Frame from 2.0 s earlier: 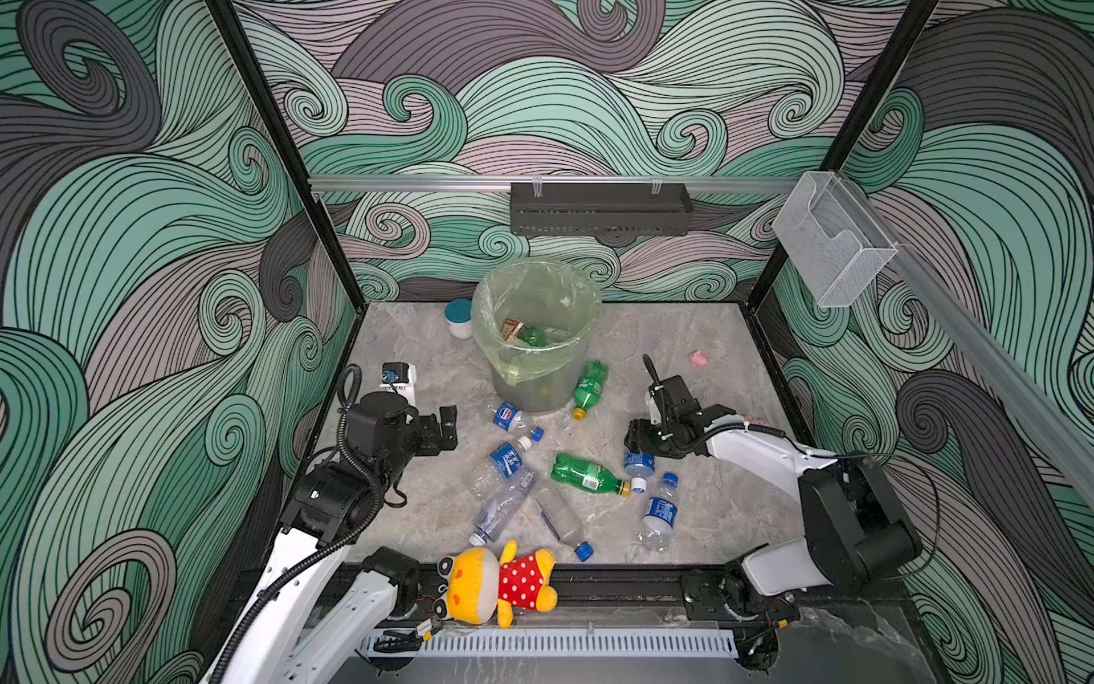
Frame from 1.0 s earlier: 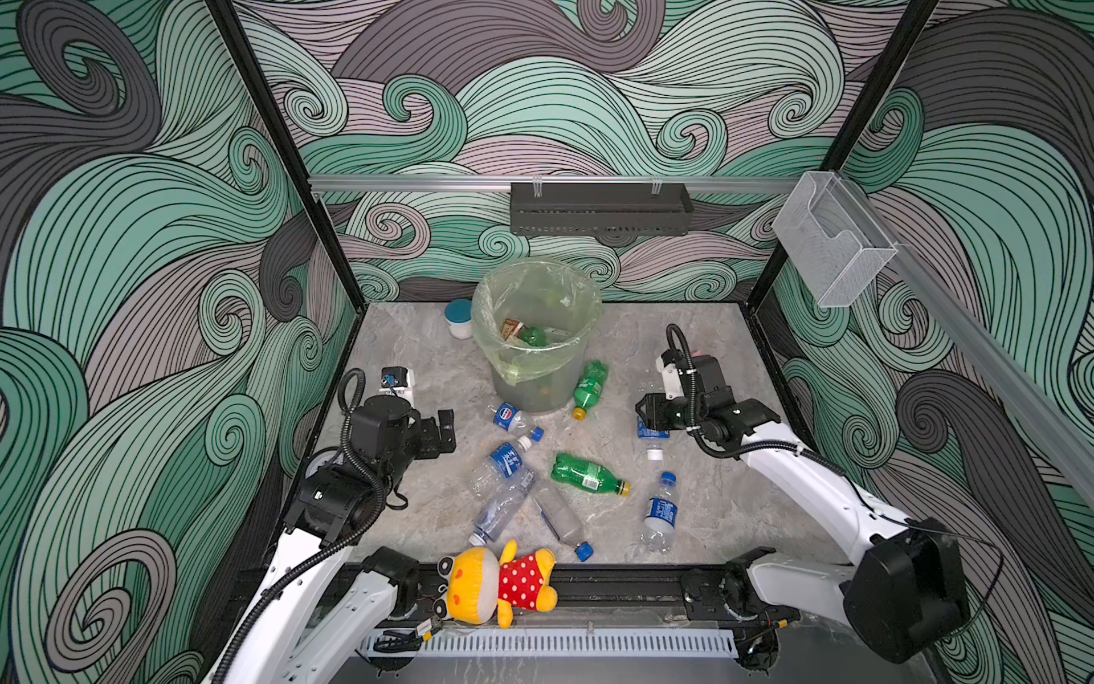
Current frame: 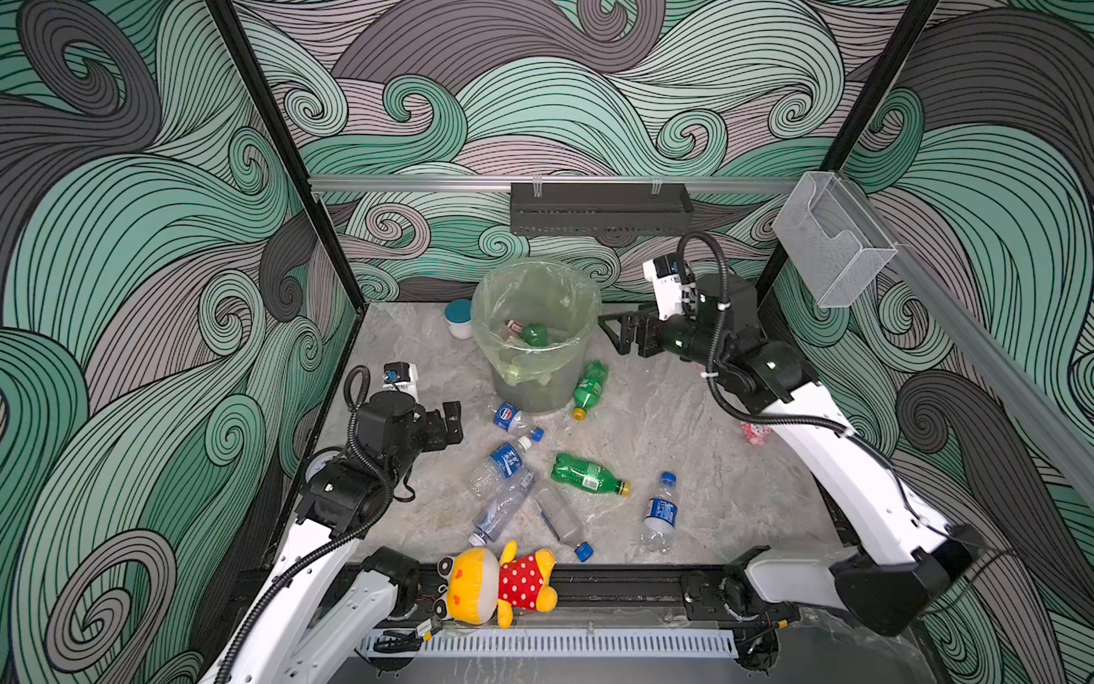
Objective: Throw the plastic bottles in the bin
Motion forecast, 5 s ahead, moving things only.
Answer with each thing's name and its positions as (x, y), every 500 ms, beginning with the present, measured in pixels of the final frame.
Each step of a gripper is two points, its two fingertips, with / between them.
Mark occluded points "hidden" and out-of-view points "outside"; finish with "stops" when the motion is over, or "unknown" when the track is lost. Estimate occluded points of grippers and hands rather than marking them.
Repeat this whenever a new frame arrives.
blue-label bottle with blue cap: (660, 515) (660, 515) (660, 515) (660, 515) (660, 508) (656, 457) (651, 423) (621, 348) (575, 281) (554, 313) (550, 320)
robot's left gripper: (410, 410)/(458, 404) (404, 414)/(454, 409) (402, 414)/(453, 409) (401, 414)/(452, 409) (403, 414)/(453, 409) (401, 414)/(452, 410) (398, 420)/(449, 415) (397, 423)/(448, 418) (401, 424)/(451, 419) (419, 426)/(466, 429) (447, 434)/(487, 442)
robot's right gripper: (600, 320)/(638, 310) (649, 439)/(688, 436) (654, 495)/(692, 500) (646, 508)/(679, 516) (646, 505)/(670, 511) (645, 456)/(667, 458) (639, 428)/(660, 427) (615, 379)/(632, 377) (545, 280)/(578, 275) (585, 370)/(618, 355) (600, 405)/(635, 393)

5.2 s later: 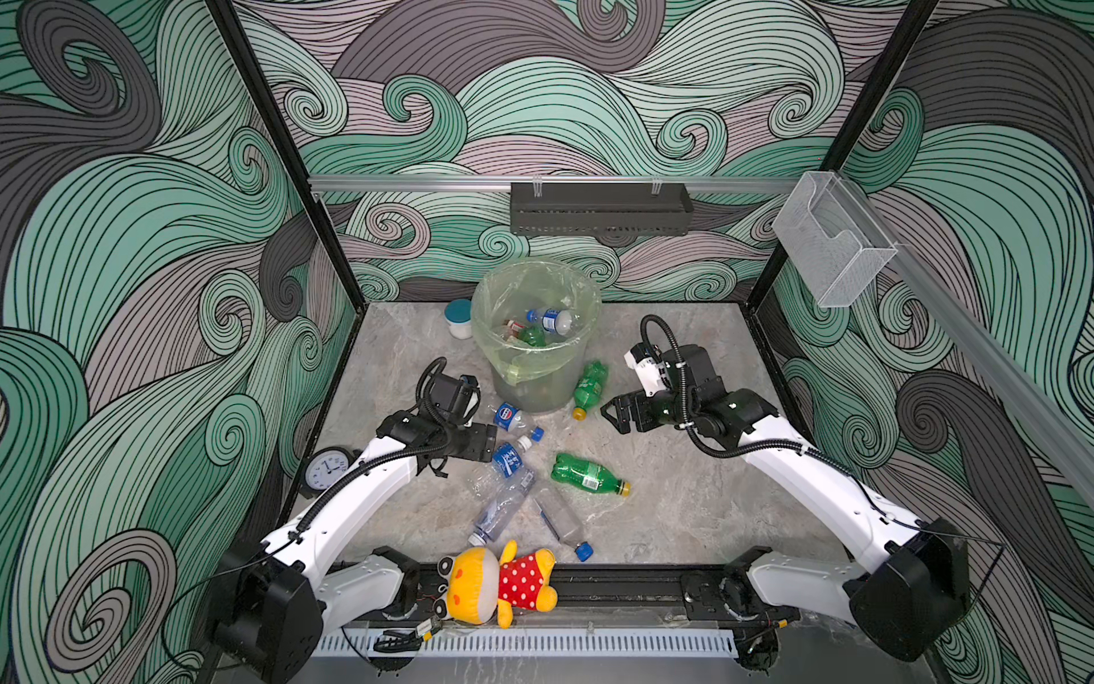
blue-label bottle with white cap: (501, 463) (501, 463) (497, 461) (496, 460) hidden hidden (509, 299) hidden hidden hidden hidden
robot's left gripper: (456, 436)/(495, 443) (477, 449)/(510, 456) (484, 459)/(513, 465) (484, 464)/(508, 469) (466, 449)/(490, 451) (457, 432)/(481, 434) (503, 274)/(550, 279) (462, 351)/(512, 361) (424, 412)/(474, 417) (418, 422)/(469, 427) (418, 425)/(468, 430)
robot's right gripper: (603, 411)/(638, 400) (606, 416)/(642, 404) (609, 417)/(645, 406) (610, 417)/(647, 407) (611, 417)/(647, 407) (610, 418)/(647, 408) (610, 422)/(646, 413) (605, 445)/(636, 432) (589, 465)/(616, 448) (577, 489)/(602, 469) (574, 486)/(597, 468)

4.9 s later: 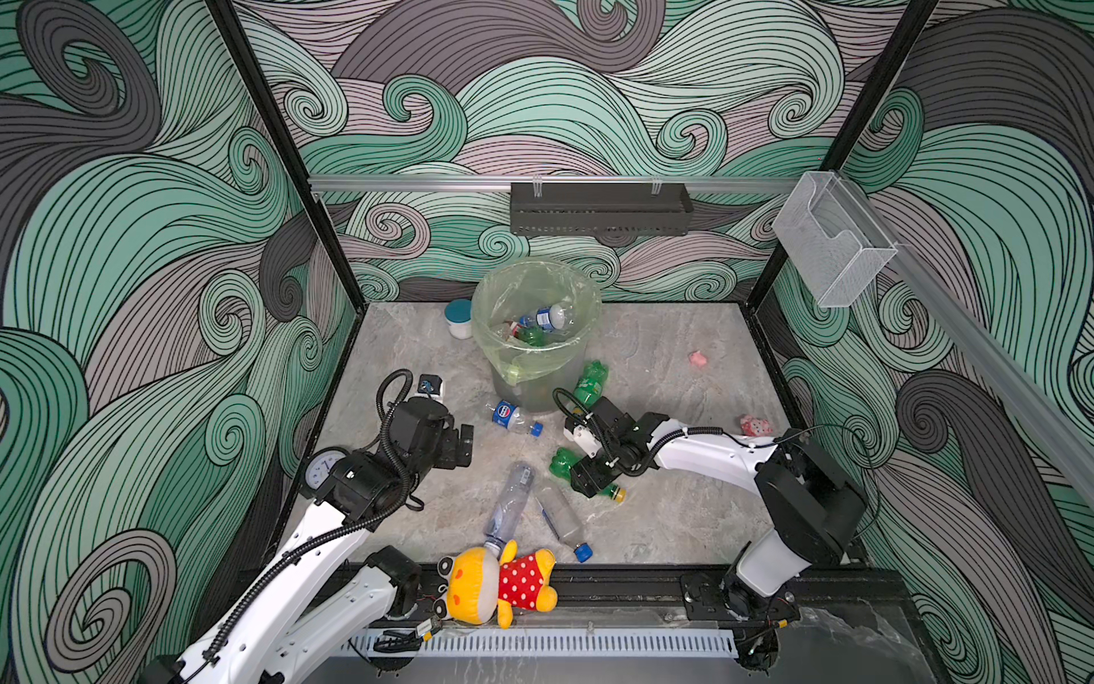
green bottle with yellow cap: (585, 474) (588, 469) (617, 442) (611, 363) (568, 287) (523, 317) stops
clear bottle with white cap: (509, 504) (509, 504) (509, 504) (509, 504) (509, 504) (509, 504) (509, 504) (509, 504) (507, 504) (495, 498) (474, 476)
robot's left gripper: (418, 425)/(468, 430) (418, 424)/(467, 429) (417, 425)/(466, 430) (418, 425)/(467, 430) (427, 427)/(475, 432) (451, 433)/(495, 442) (472, 458)/(510, 464) (488, 488)/(523, 496) (499, 494)/(527, 501) (495, 484)/(515, 488) (467, 449)/(489, 451)
robot's right gripper: (574, 487)/(598, 468) (577, 477)/(597, 464) (605, 447)/(626, 441) (622, 416)/(642, 411) (566, 270)/(596, 265) (607, 359)/(642, 348) (617, 392)/(653, 382) (617, 400)/(653, 391) stops

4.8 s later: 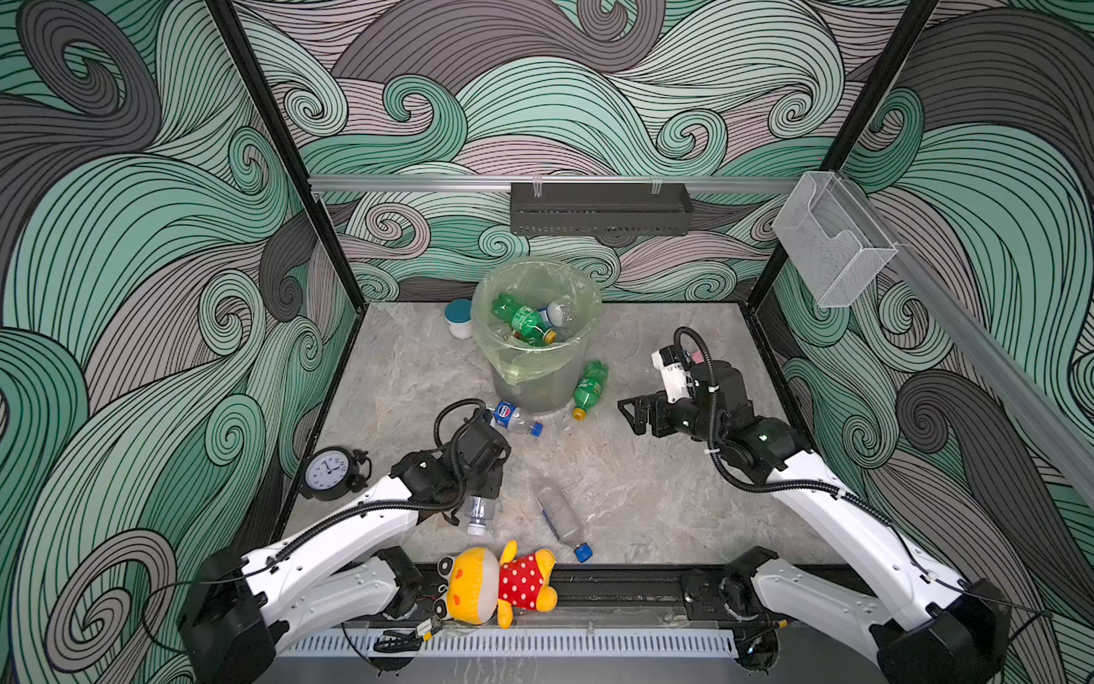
clear bottle with white cap: (484, 491) (460, 455) (515, 251) (540, 281) (550, 292) stops
square clear bottle with blue cap: (562, 518) (562, 518) (562, 518) (562, 518) (562, 518) (566, 516) (573, 513) (595, 501) (612, 482) stops
robot's left gripper: (478, 468)/(499, 471) (452, 436)/(475, 439) (499, 234)/(541, 235) (468, 334)/(515, 342) (424, 429)/(470, 436) (421, 438)/(467, 443) (422, 438)/(468, 442) (424, 437)/(470, 441) (433, 430)/(477, 435) stops
robot's right gripper: (620, 404)/(656, 396) (619, 407)/(656, 398) (616, 416)/(651, 409) (611, 426)/(643, 414) (578, 459)/(605, 439) (552, 501)/(577, 479) (540, 517)/(564, 492) (577, 495)/(599, 480) (602, 447)/(626, 440) (600, 446)/(629, 435) (595, 488)/(621, 475)

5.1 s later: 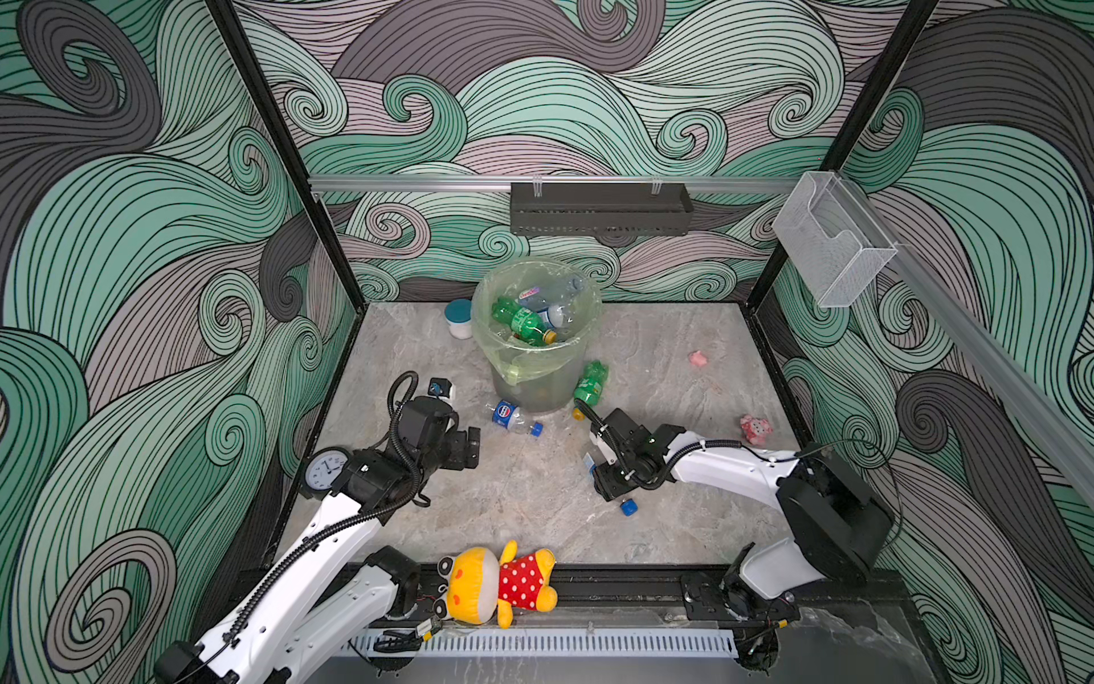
square clear bottle with blue cap: (609, 479) (612, 469) (623, 444) (591, 376) (533, 299) (516, 310) stops
small Pepsi bottle: (511, 417) (511, 417) (511, 417) (511, 417) (511, 417) (511, 417) (511, 417) (511, 417) (509, 418) (502, 432) (494, 445)
robot's left gripper: (434, 430)/(478, 435) (434, 430)/(478, 435) (434, 431)/(478, 435) (433, 432)/(477, 434) (431, 433)/(476, 434) (446, 436)/(488, 429) (457, 439)/(490, 415) (476, 432)/(504, 407) (478, 431)/(504, 406) (482, 433)/(501, 412) (469, 450)/(493, 431)
robot's right gripper: (597, 489)/(620, 478) (601, 474)/(621, 466) (609, 447)/(628, 439) (583, 372)/(601, 362) (531, 318)/(563, 301) (593, 384)/(630, 359) (609, 406)/(648, 385) (612, 413)/(651, 392) stops

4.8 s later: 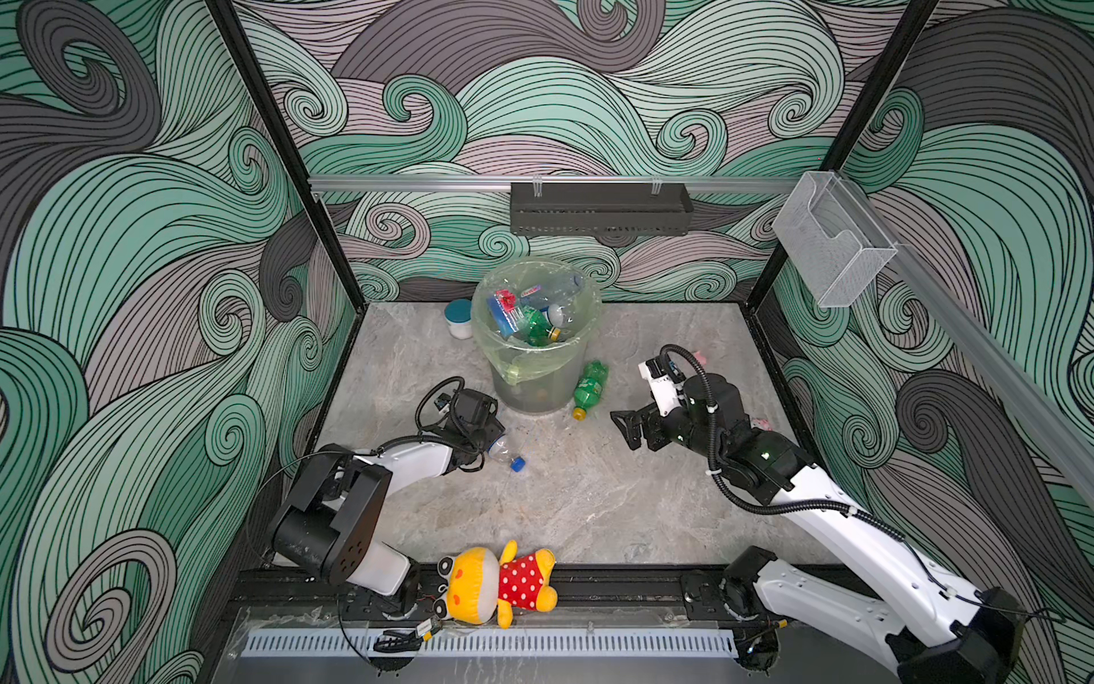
small Pepsi bottle: (496, 443) (490, 449) (485, 454) (473, 453) (474, 431) (509, 379) (543, 327) (552, 316) stops
green bottle with yellow cap: (590, 388) (590, 388) (590, 388) (590, 388) (590, 388) (590, 388) (590, 388) (589, 388) (590, 389) (602, 395) (619, 406)
robot's left gripper: (476, 442)/(495, 423) (467, 450)/(493, 434) (477, 448)/(497, 436) (463, 441)/(484, 431) (430, 433)/(454, 426) (455, 323)/(480, 319) (486, 291)/(527, 287) (416, 363)/(466, 358) (389, 433)/(439, 422) stops
robot's right gripper: (613, 414)/(651, 395) (609, 412)/(647, 393) (609, 412)/(648, 393) (608, 412)/(647, 394) (608, 417)/(647, 402) (606, 419)/(645, 406) (609, 426)/(648, 415) (599, 399)/(635, 402) (588, 379)/(615, 387) (589, 388)/(612, 394) (605, 406)/(626, 408)

